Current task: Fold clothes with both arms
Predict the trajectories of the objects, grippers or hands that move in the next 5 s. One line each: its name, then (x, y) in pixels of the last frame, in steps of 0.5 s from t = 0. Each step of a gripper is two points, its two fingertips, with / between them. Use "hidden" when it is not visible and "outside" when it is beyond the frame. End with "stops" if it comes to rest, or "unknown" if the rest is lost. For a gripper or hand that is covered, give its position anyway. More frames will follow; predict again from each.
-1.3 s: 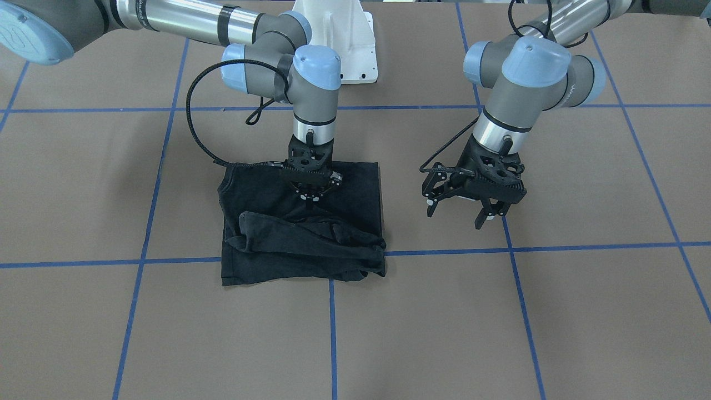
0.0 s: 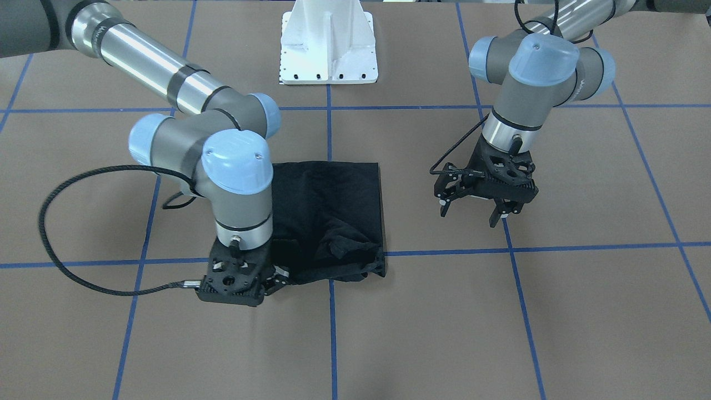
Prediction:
robot's left gripper: (488, 225)/(443, 214) (561, 214)/(512, 202) (667, 202)/(618, 199) outside outside outside outside outside outside stops
robot's right gripper: (268, 310)/(268, 310) (118, 276)/(91, 279) outside outside outside outside stops

